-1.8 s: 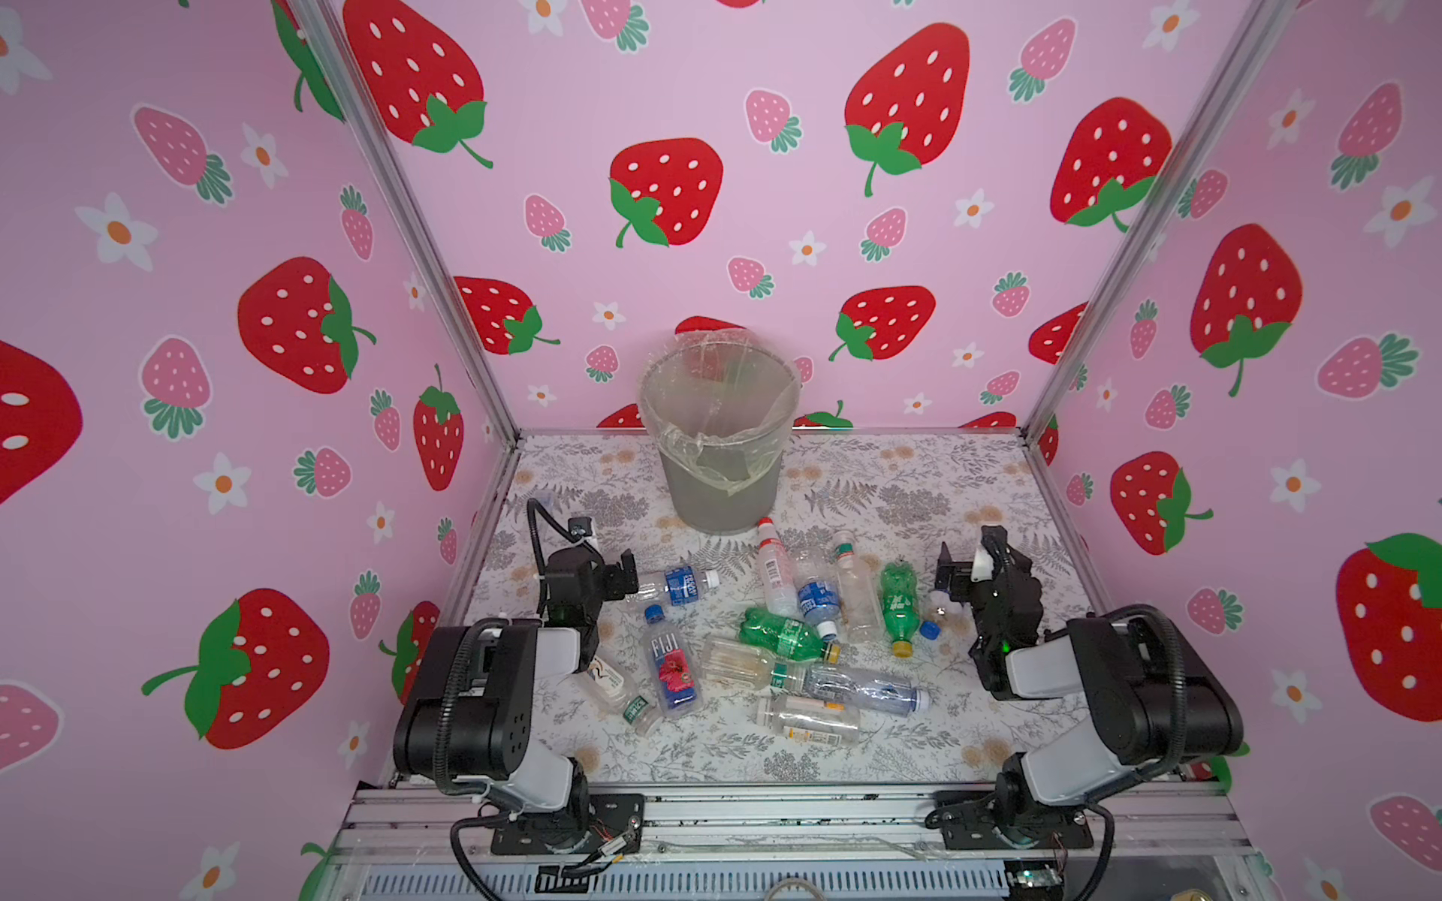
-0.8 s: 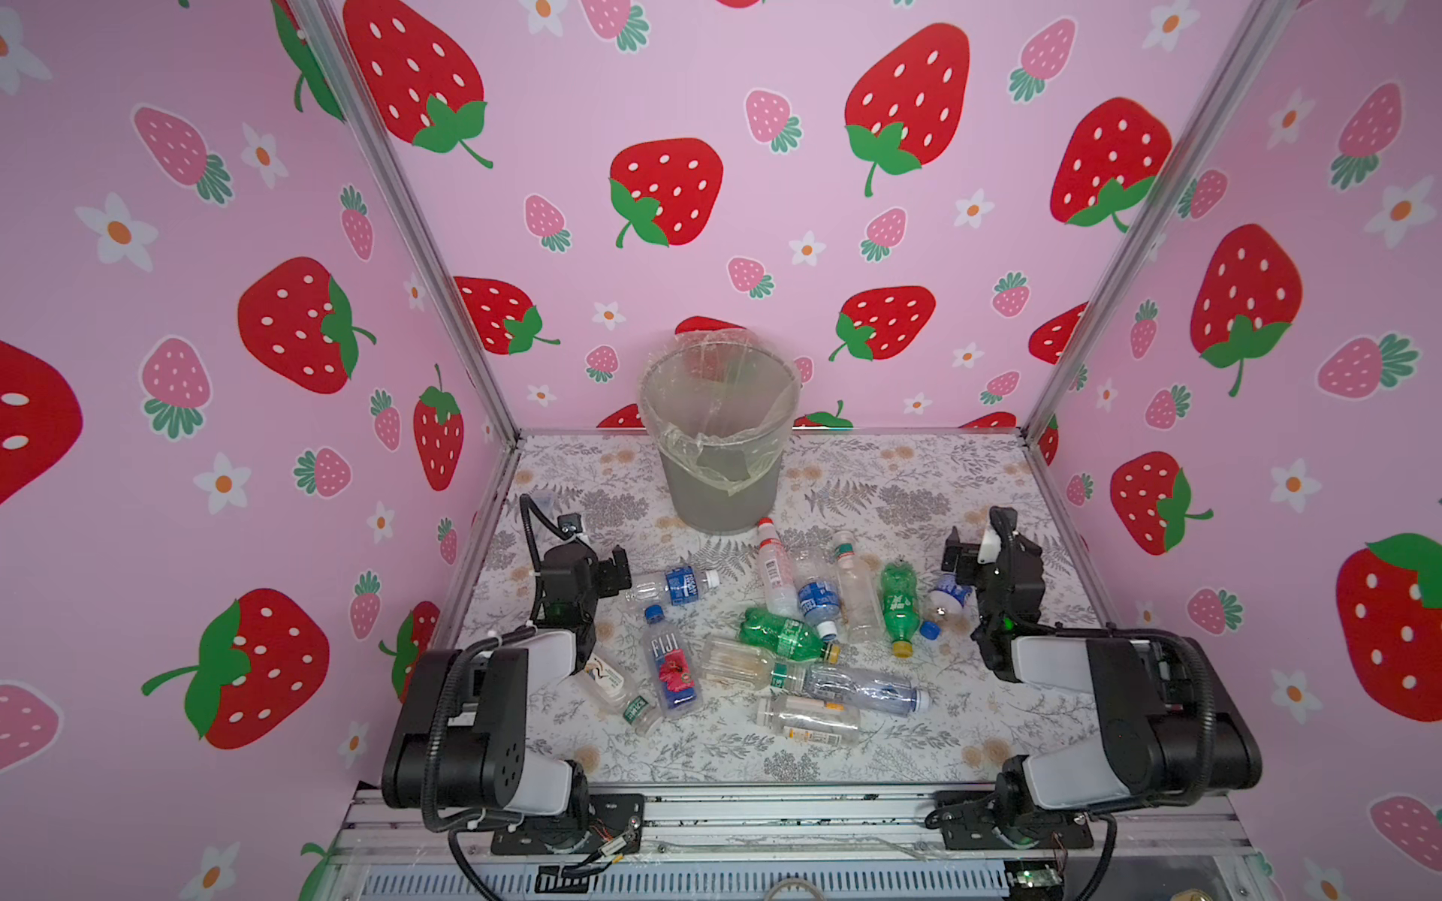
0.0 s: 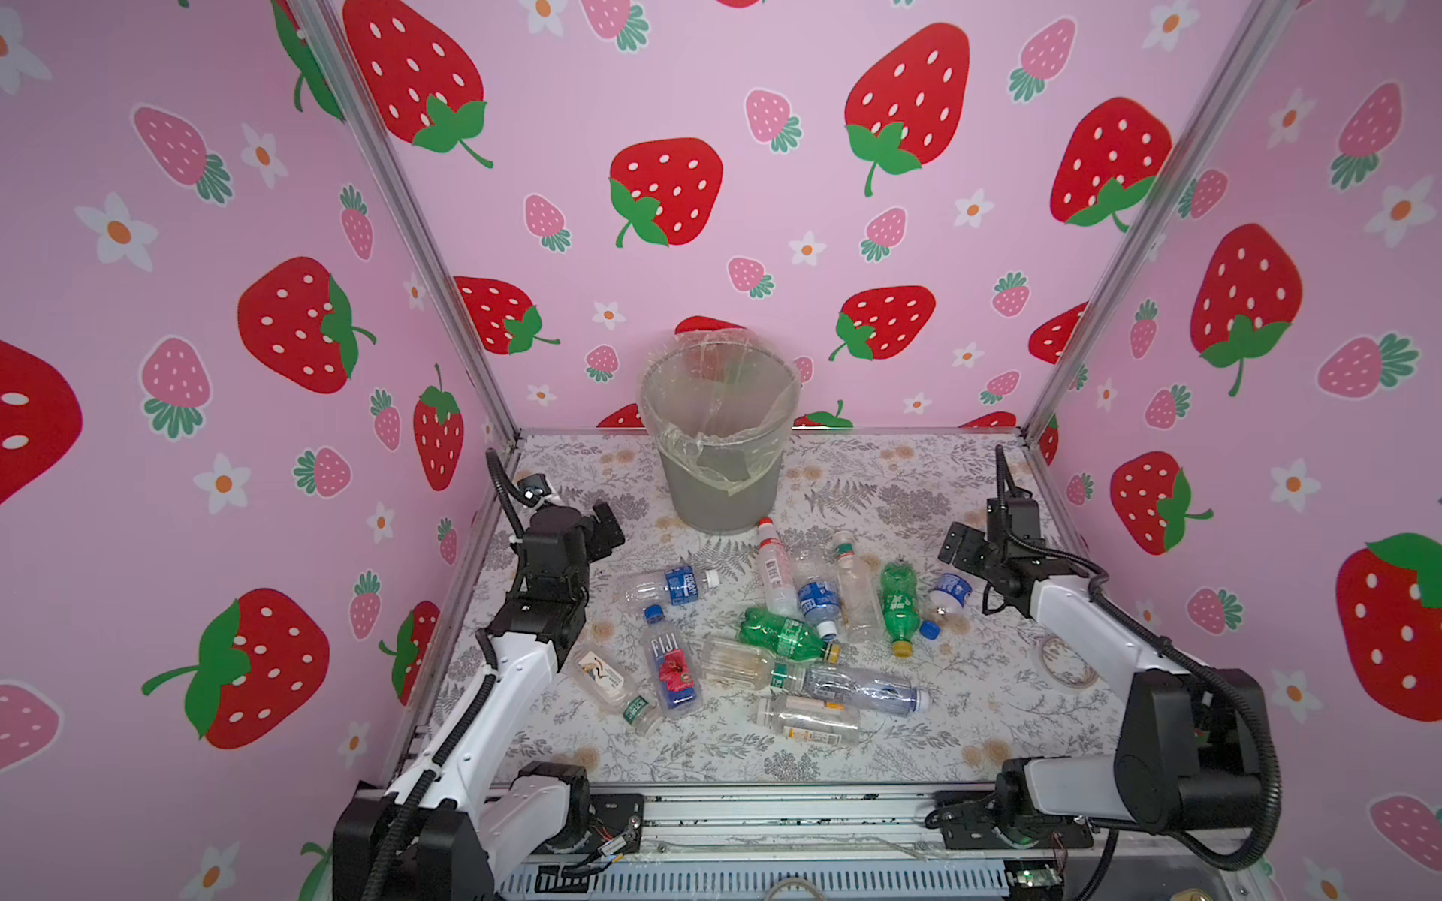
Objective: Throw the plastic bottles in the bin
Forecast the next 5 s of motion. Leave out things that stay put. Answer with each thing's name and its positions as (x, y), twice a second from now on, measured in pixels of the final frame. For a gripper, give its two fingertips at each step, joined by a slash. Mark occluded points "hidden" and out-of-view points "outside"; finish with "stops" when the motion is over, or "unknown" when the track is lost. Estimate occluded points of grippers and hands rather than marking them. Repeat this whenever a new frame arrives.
clear bottle with blue label and blue cap: (949, 597) (949, 597) (949, 597) (952, 601) (954, 597) (942, 561) (889, 493) (835, 426) (800, 400) (787, 396) (737, 358)
robot's left gripper: (544, 525)/(600, 504) (576, 552)/(627, 528) (588, 587)/(638, 562) stops
robot's right gripper: (951, 539)/(1002, 563) (947, 557)/(997, 582) (940, 569)/(989, 594) (932, 592)/(966, 613) (934, 594)/(958, 608) (930, 548)/(954, 558) (866, 489)/(890, 492) (816, 415)/(838, 412) (787, 402)/(809, 399) (805, 453)/(827, 449) (708, 323)/(755, 324)

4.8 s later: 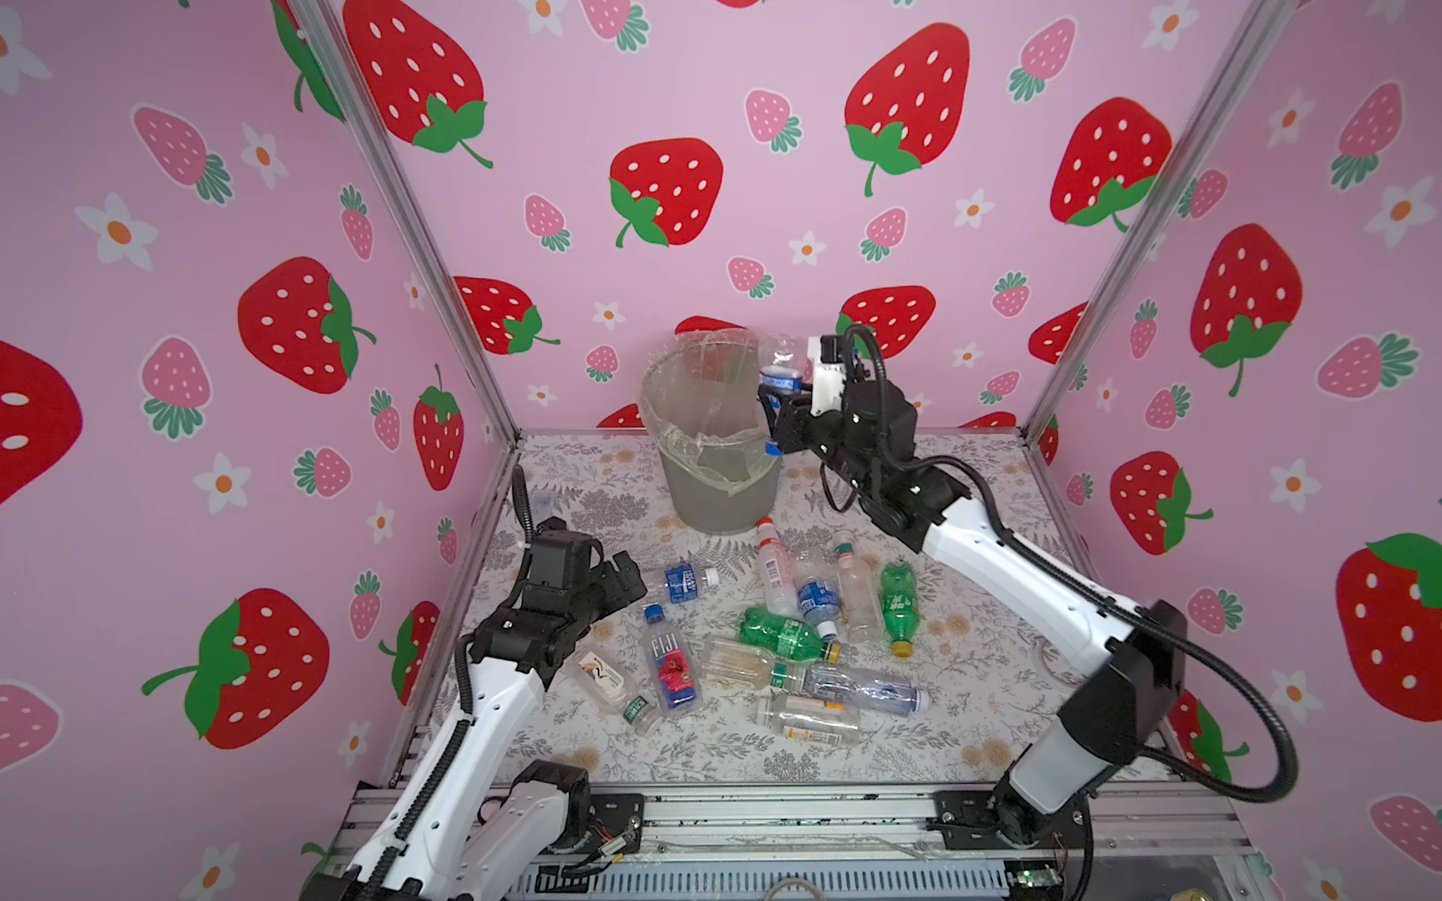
robot's left gripper: (584, 594)/(636, 568) (584, 596)/(636, 570) (584, 600)/(636, 573) (590, 616)/(640, 585) (575, 646)/(626, 610) (570, 657)/(622, 621) (570, 680)/(621, 643) (569, 684)/(620, 647) (572, 683)/(623, 647) (576, 688)/(618, 659) (583, 683)/(613, 662)
robot's right gripper: (761, 389)/(784, 386) (696, 355)/(748, 355) (749, 353)/(803, 352) (789, 440)/(842, 437) (818, 494)/(869, 495) (830, 534)/(881, 536) (842, 549)/(894, 551) stops

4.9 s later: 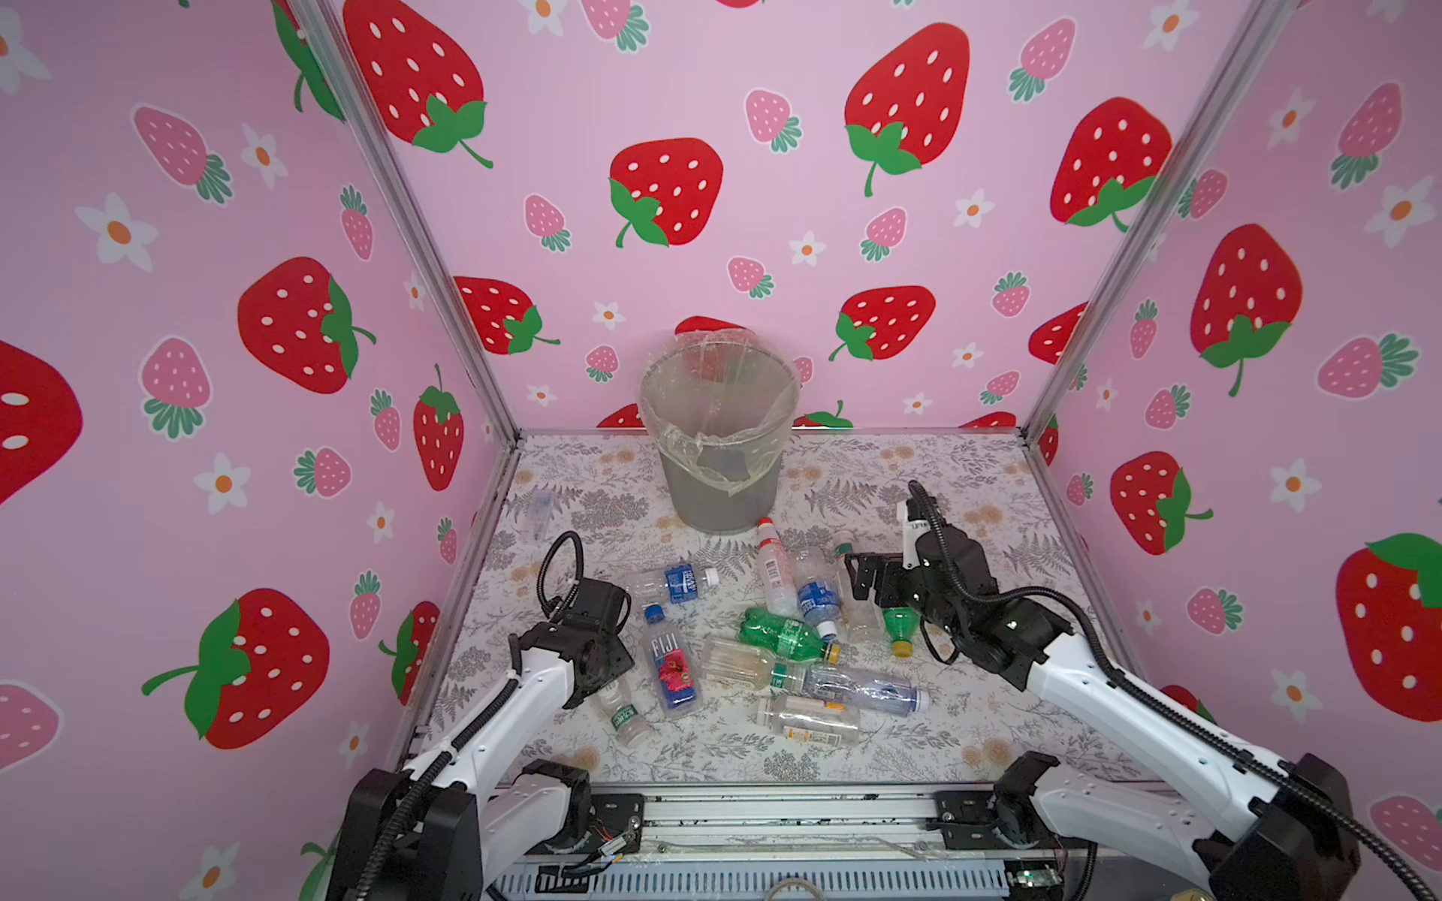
clear bottle with white and green label: (611, 696) (611, 696) (608, 676) (611, 635) (613, 577) (630, 520) (637, 497) (639, 500) (673, 367) (719, 390) hidden
robot's left gripper: (582, 683)/(614, 661) (584, 681)/(612, 661) (582, 657)/(610, 638) (589, 611)/(618, 595) (591, 545)/(622, 532) (616, 466)/(647, 458) (619, 464)/(649, 461) (623, 471)/(653, 467) (644, 300)/(683, 284) (643, 310)/(693, 287) (606, 348)/(665, 331)
robot's right gripper: (849, 556)/(901, 559) (850, 562)/(902, 565) (855, 568)/(907, 572) (859, 580)/(912, 584) (864, 596)/(918, 600) (869, 599)/(924, 605) (871, 594)/(925, 604) (873, 583)/(926, 595) stops

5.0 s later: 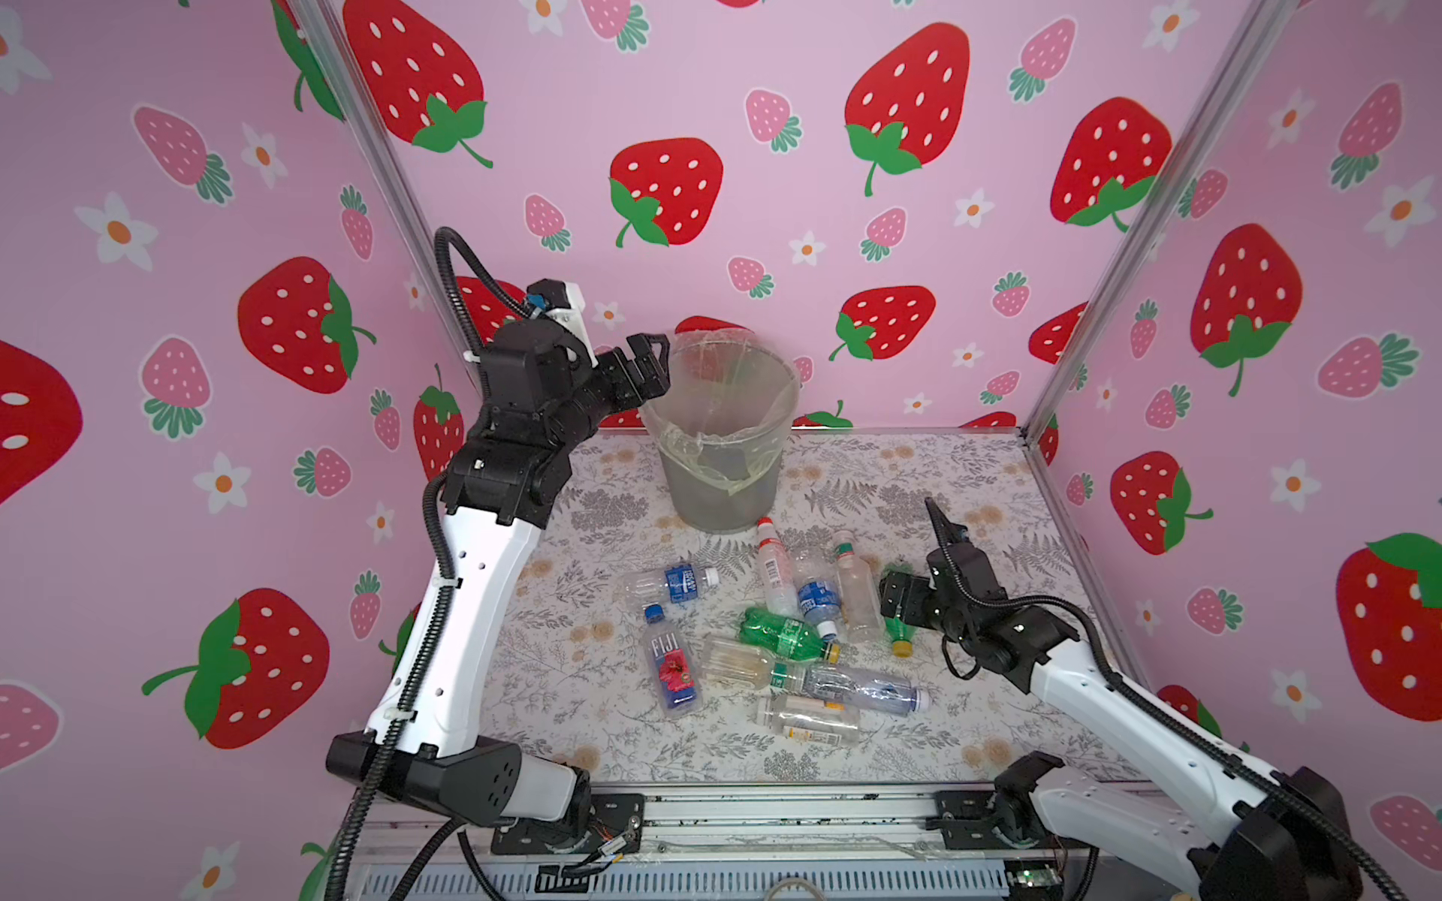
green bottle with yellow cap: (899, 606) (899, 606) (899, 606) (899, 606) (900, 606) (903, 606) (906, 606) (915, 597) (912, 557) (873, 513) (833, 452)
robot's left gripper: (607, 359)/(665, 342) (580, 453)/(639, 435) (594, 524)/(649, 506) (589, 554)/(641, 531) (584, 558)/(635, 534) (583, 562)/(632, 537) stops
robot's right gripper: (884, 583)/(936, 598) (885, 590)/(939, 605) (894, 588)/(949, 603) (901, 591)/(955, 605) (890, 600)/(937, 611) (887, 599)/(925, 609) (893, 600)/(923, 608) (901, 591)/(930, 598) (898, 551)/(927, 559) (857, 510)/(885, 515) (813, 445)/(839, 447)

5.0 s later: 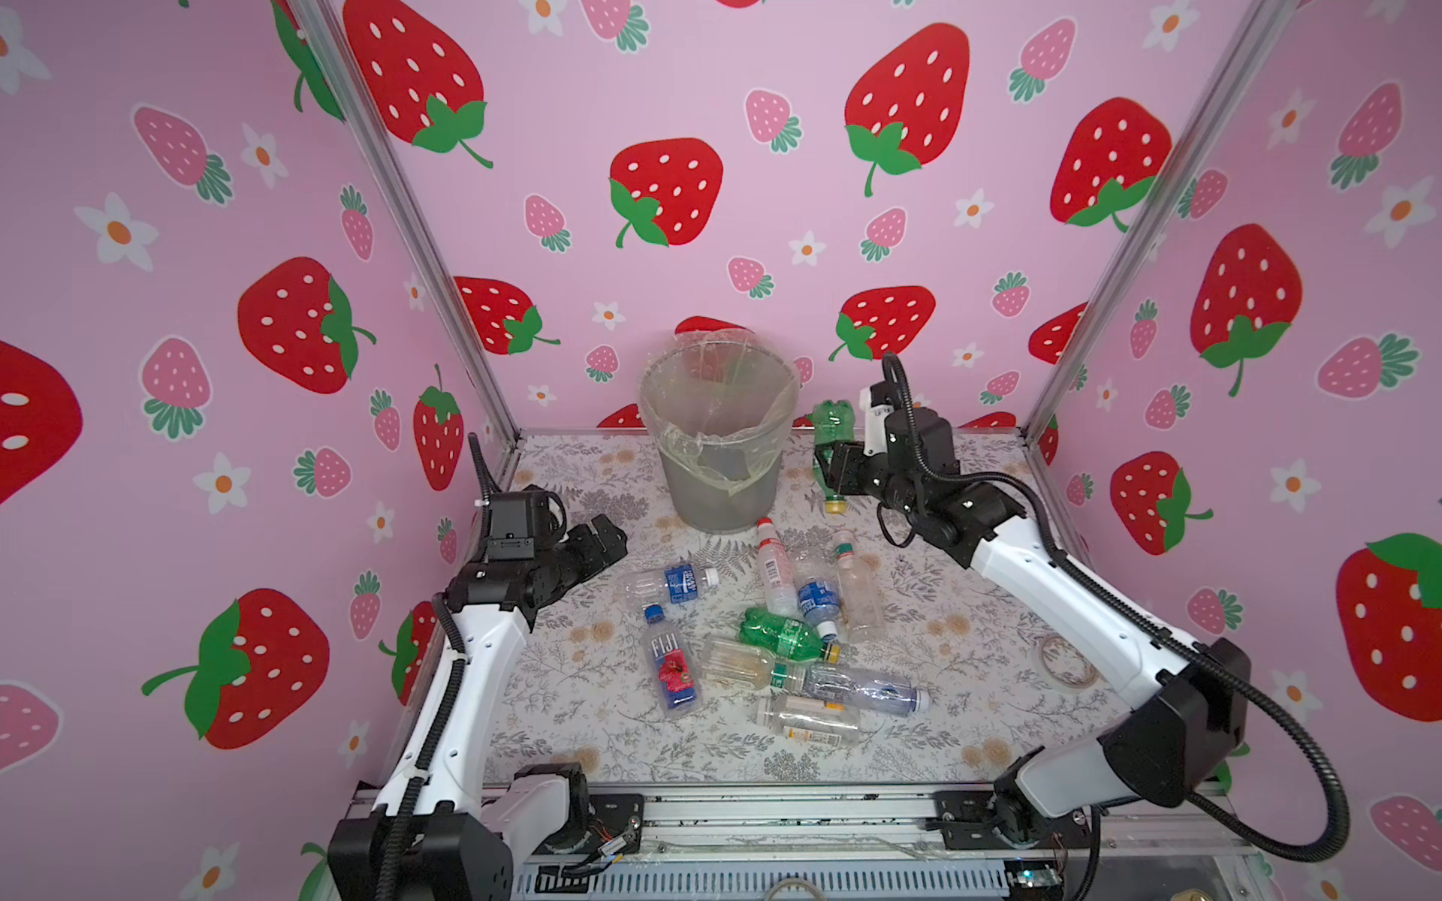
green bottle with yellow cap: (834, 453) (818, 442) (804, 434) (789, 439) (708, 418) hidden hidden hidden hidden hidden hidden
robot's left gripper: (577, 567)/(623, 536) (574, 567)/(619, 535) (574, 568)/(617, 535) (563, 570)/(605, 535) (552, 571)/(593, 533) (550, 569)/(589, 530) (551, 569)/(590, 530) (570, 579)/(612, 543) (590, 624)/(641, 592) (612, 672)/(668, 646) (632, 686)/(687, 665)
robot's right gripper: (817, 449)/(844, 452) (770, 404)/(797, 404) (795, 434)/(823, 433) (770, 421)/(798, 421) (703, 349)/(760, 353) (745, 349)/(803, 352) (791, 455)/(846, 456) (817, 522)/(871, 525) (827, 560)/(881, 561) (837, 578)/(890, 578) (844, 586)/(896, 587)

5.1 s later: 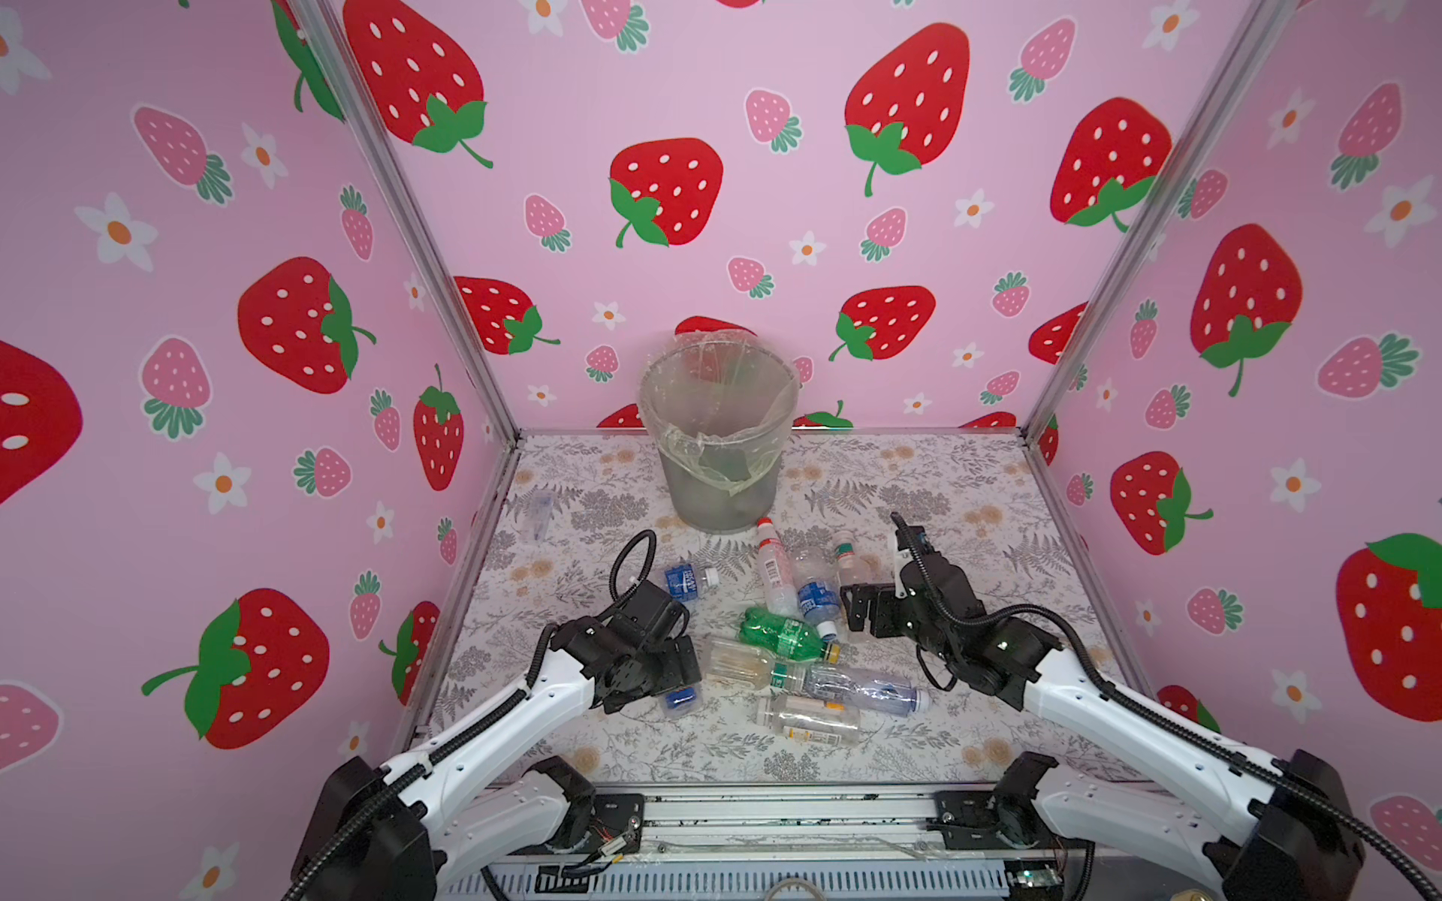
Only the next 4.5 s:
blue-capped bottle with red flower label: (669, 660) (669, 660) (667, 658) hidden hidden (660, 631) (662, 599) (660, 538) (658, 455) (644, 435)
robot's left gripper: (636, 689)/(692, 669) (644, 693)/(697, 676) (644, 699)/(692, 684) (648, 698)/(684, 687) (644, 695)/(679, 684) (648, 671)/(684, 661) (645, 641)/(682, 632) (643, 581)/(680, 572) (649, 500)/(685, 490) (639, 482)/(674, 472)
robot's right gripper: (844, 589)/(895, 590) (848, 591)/(899, 594) (850, 592)/(901, 597) (852, 591)/(903, 597) (852, 593)/(903, 600) (853, 594)/(903, 601) (857, 603)/(908, 610) stops

